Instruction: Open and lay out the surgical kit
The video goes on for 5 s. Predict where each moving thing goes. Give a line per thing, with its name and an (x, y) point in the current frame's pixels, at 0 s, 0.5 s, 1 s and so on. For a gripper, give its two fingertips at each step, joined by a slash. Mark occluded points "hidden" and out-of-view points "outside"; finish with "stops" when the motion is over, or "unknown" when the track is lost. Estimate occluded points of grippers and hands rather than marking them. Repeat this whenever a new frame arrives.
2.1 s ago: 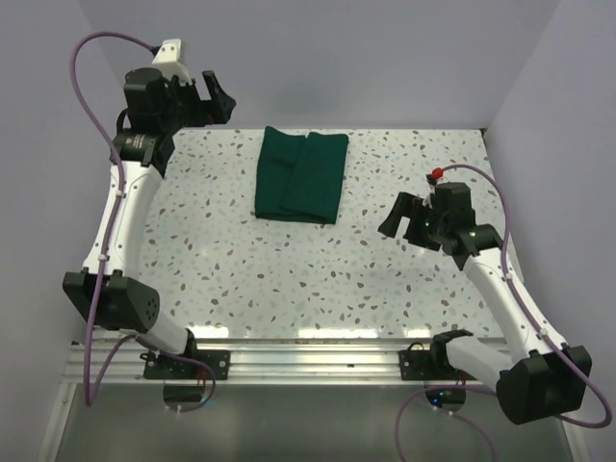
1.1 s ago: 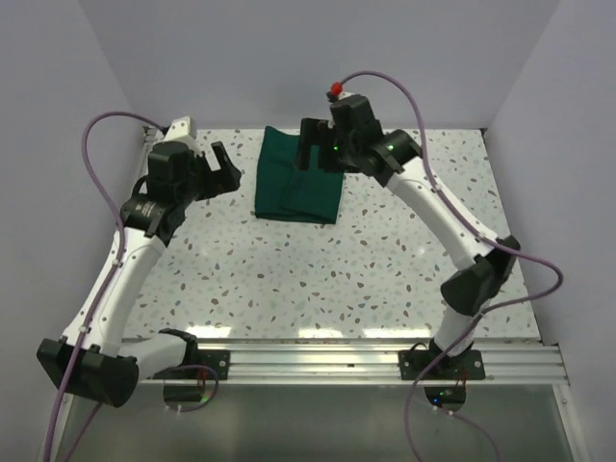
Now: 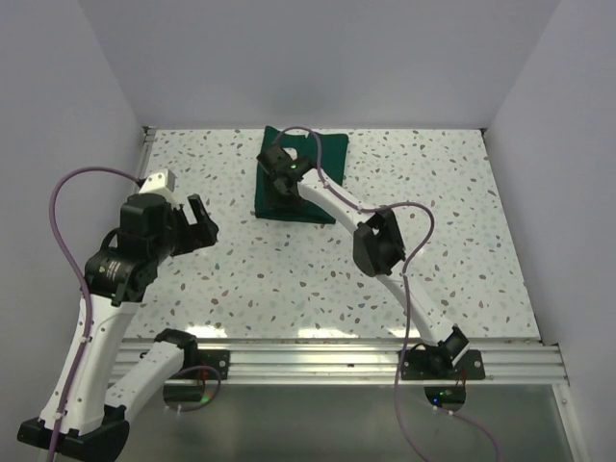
dark green surgical cloth: (301, 176) (300, 176) (299, 176) (318, 180) (326, 182) (326, 182) (326, 182) (326, 182) (317, 182) (298, 178) (299, 180)
robot's left gripper: (183, 234)/(216, 227) (181, 239)/(214, 231) (189, 238)/(222, 230) (204, 231)/(233, 225) (247, 221)/(275, 222) (304, 194)/(326, 199) (303, 201)/(321, 205) (303, 204)/(303, 204) (234, 162)/(234, 162) (188, 227)/(216, 218) (201, 228)/(224, 215)
robot's right gripper: (273, 207)/(293, 206) (283, 207)/(287, 207) (296, 184)/(297, 184) (375, 208)/(395, 211) (396, 208)/(429, 215) (392, 216)/(426, 223) (395, 224)/(430, 231) (397, 228)/(432, 235) (397, 230)/(432, 236) (394, 223)/(429, 230) (387, 211)/(421, 219)

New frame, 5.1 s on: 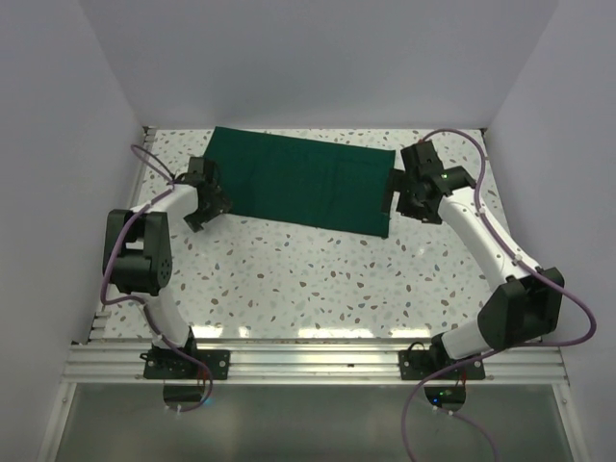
dark green surgical cloth: (299, 181) (300, 181) (300, 181) (303, 186) (294, 199) (287, 207) stops
robot's left gripper: (203, 227)/(224, 211) (215, 210)/(222, 202) (221, 200)/(221, 200) (242, 227)/(242, 227) (228, 243)/(228, 243) (189, 256)/(220, 248) stops
robot's right gripper: (388, 212)/(422, 219) (389, 213)/(424, 219) (389, 215)/(423, 220) (384, 192)/(416, 200) (370, 179)/(400, 189) (355, 160)/(381, 169) (363, 163)/(383, 170) (370, 168)/(378, 171) stops

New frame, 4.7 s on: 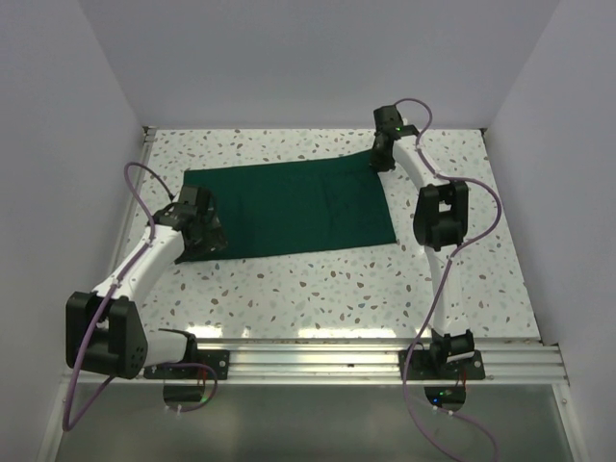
dark green surgical cloth: (286, 208) (286, 208) (286, 208) (286, 208) (286, 208) (286, 208) (286, 208) (286, 210) (287, 219) (288, 240) (290, 256)
robot's left gripper: (189, 258)/(218, 248) (188, 257)/(217, 246) (188, 257)/(217, 246) (187, 257)/(216, 246) (187, 259)/(216, 248) (187, 259)/(216, 248) (185, 257)/(215, 247) (171, 213)/(204, 199) (170, 217)/(204, 204) (178, 224)/(211, 211) (173, 225)/(207, 212)
robot's right gripper: (376, 170)/(378, 170) (370, 172)/(380, 175) (369, 173)/(376, 175) (368, 172)/(372, 174) (372, 172)/(376, 173) (375, 177)/(379, 178) (376, 179)/(376, 179) (369, 166)/(369, 166) (364, 249)/(364, 249) (401, 298)/(436, 308) (374, 264)/(411, 268)

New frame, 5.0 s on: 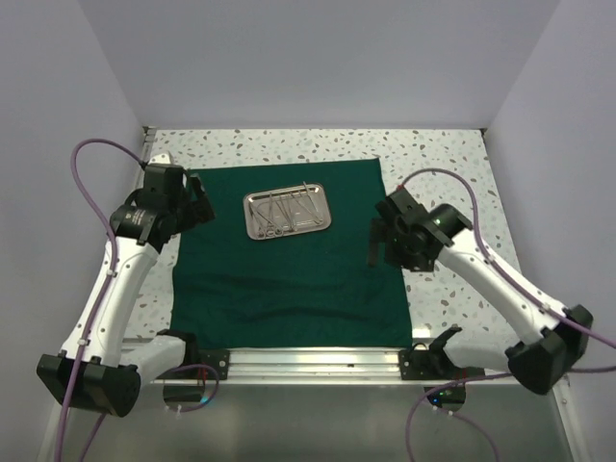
dark green surgical cloth: (290, 256) (290, 256) (290, 256) (290, 256) (290, 256) (290, 256) (290, 256) (293, 255) (300, 251) (306, 246) (306, 246)
steel instrument tray: (287, 211) (287, 211) (287, 211) (287, 211) (287, 211) (287, 211) (287, 211) (288, 210) (295, 204) (301, 199) (301, 199)
steel surgical scissors: (271, 218) (271, 218) (271, 218) (271, 218) (271, 218) (271, 218) (271, 218) (273, 216) (280, 212) (286, 207) (286, 207)
steel ring-handled instrument: (267, 220) (267, 220) (267, 220) (267, 220) (267, 220) (267, 220) (267, 220) (268, 219) (275, 214) (282, 210) (282, 210)
robot's left gripper: (173, 225)/(207, 212) (164, 204)/(194, 190) (166, 205)/(189, 193) (182, 187)/(203, 178) (187, 184)/(208, 176) (184, 181)/(201, 174) (200, 178)/(204, 177) (207, 177)/(207, 177) (220, 162)/(220, 162) (185, 162)/(208, 152) (216, 148)/(240, 140)
robot's right gripper: (374, 264)/(411, 268) (374, 186)/(405, 195) (372, 167)/(399, 177) (368, 172)/(395, 182) (365, 176)/(391, 185) (369, 170)/(394, 182) (369, 169)/(383, 176) (369, 175)/(369, 175) (389, 168)/(389, 168) (391, 160)/(414, 174) (398, 172)/(424, 186)

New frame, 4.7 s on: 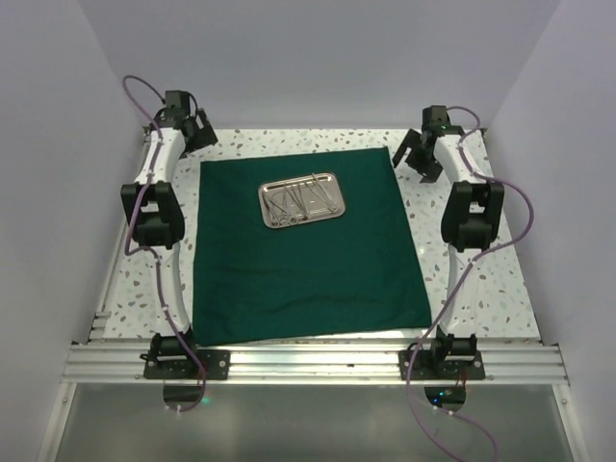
steel surgical scissors: (286, 207) (286, 207) (286, 207) (286, 207) (286, 207) (284, 207) (282, 206) (279, 190) (249, 247) (238, 279) (238, 286)
robot's left gripper: (188, 155)/(213, 144) (256, 168)/(271, 166) (265, 190)/(278, 188) (264, 202)/(278, 200) (266, 209)/(277, 208) (270, 210)/(277, 210) (274, 209)/(276, 208) (278, 181)/(280, 180) (240, 239)/(242, 239) (233, 276)/(238, 275) (238, 230)/(262, 226)
robot's right gripper: (396, 167)/(420, 181) (389, 184)/(416, 197) (389, 213)/(418, 225) (390, 216)/(419, 227) (392, 218)/(422, 228) (394, 222)/(424, 231) (394, 223)/(424, 233) (393, 220)/(423, 229) (388, 226)/(417, 236) (382, 230)/(411, 239) (382, 231)/(411, 240)

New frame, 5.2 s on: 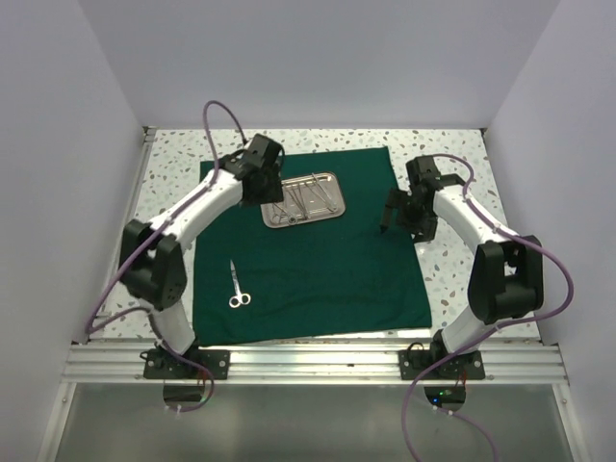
steel ring-handled instrument: (282, 210) (282, 210) (282, 210) (281, 208) (282, 204) (285, 199) (284, 204) (284, 204) (285, 203) (285, 196) (267, 220)
robot's left gripper: (255, 203)/(276, 201) (275, 199)/(292, 198) (275, 208)/(291, 206) (278, 207)/(284, 206) (281, 203)/(284, 202) (285, 189)/(288, 189) (278, 201)/(289, 200) (281, 201)/(286, 200) (283, 200)/(284, 200) (283, 192)/(284, 191) (267, 202)/(268, 202)
robot's right gripper: (383, 232)/(412, 241) (391, 231)/(421, 240) (393, 234)/(424, 242) (393, 237)/(424, 244) (393, 237)/(424, 245) (393, 237)/(424, 244) stops

